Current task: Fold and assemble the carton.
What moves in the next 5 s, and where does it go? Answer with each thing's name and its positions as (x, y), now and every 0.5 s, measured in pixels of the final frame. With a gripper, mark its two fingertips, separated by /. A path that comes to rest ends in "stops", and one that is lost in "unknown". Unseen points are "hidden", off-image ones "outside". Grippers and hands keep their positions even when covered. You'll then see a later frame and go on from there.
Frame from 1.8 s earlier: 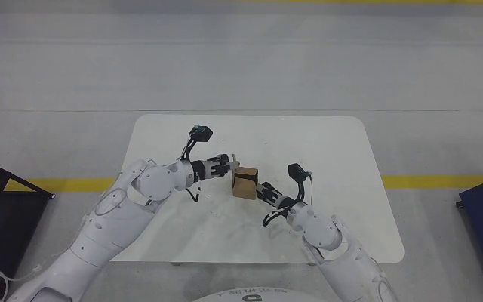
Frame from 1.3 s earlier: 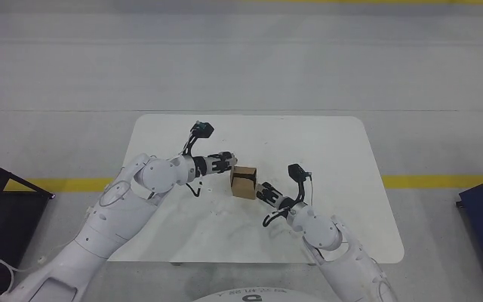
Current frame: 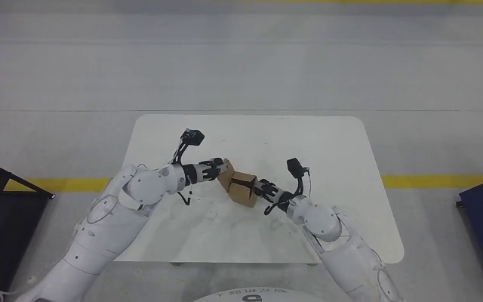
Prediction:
left gripper: (227, 167)/(226, 169) (218, 161)/(216, 163) (226, 168)/(225, 170) (235, 174)/(230, 177) (239, 175)/(232, 178) (239, 175)/(232, 178) (239, 173)/(232, 177) stops

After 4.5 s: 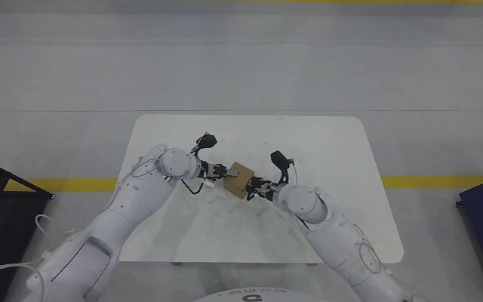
small brown cardboard carton: (239, 180) (243, 177) (247, 174) (244, 171) (244, 171) (245, 171) (247, 170) (251, 169) (262, 166) (257, 166) (243, 170)
left gripper: (239, 173)/(232, 177) (241, 174)/(234, 174) (246, 184)/(235, 172) (244, 180)/(234, 170) (239, 174)/(233, 172) (240, 171)/(236, 173) (245, 171)/(241, 172) (249, 169)/(246, 170) (255, 163)/(251, 165) (245, 164)/(243, 166) (235, 170)/(230, 170)
right gripper: (241, 181)/(241, 184) (249, 183)/(248, 186) (256, 187)/(256, 190) (262, 190)/(261, 193) (261, 189)/(260, 192) (260, 189)/(259, 192) (260, 189)/(259, 192) (259, 189)/(259, 192) stops

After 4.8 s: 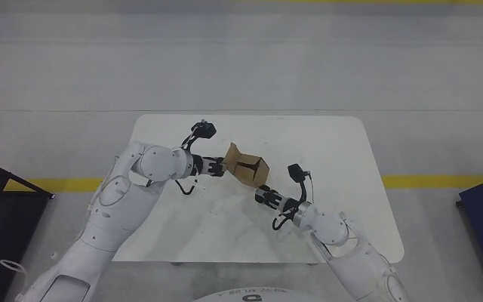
small brown cardboard carton: (247, 167) (238, 175) (232, 180) (235, 181) stops
left gripper: (234, 168)/(232, 170) (235, 175)/(227, 171) (225, 168)/(220, 168) (230, 164)/(228, 167) (238, 166)/(234, 169) stops
right gripper: (256, 190)/(255, 193) (255, 189)/(255, 192) (254, 188)/(253, 191) (246, 185)/(245, 188) (243, 182)/(242, 185) (248, 184)/(247, 187) (250, 186)/(249, 188) (250, 186)/(249, 189) (249, 185)/(248, 188) stops

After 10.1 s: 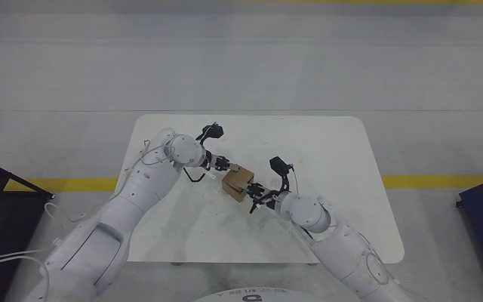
right gripper: (237, 183)/(238, 186) (239, 181)/(240, 184) (249, 184)/(249, 187) (246, 183)/(246, 186) (245, 184)/(246, 187) (247, 187)/(248, 189) (245, 185)/(246, 188) (244, 184)/(244, 186) stops

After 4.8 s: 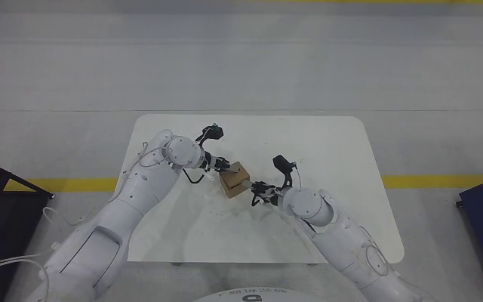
small brown cardboard carton: (235, 180) (234, 179) (233, 178) (233, 177) (231, 176) (230, 175) stops

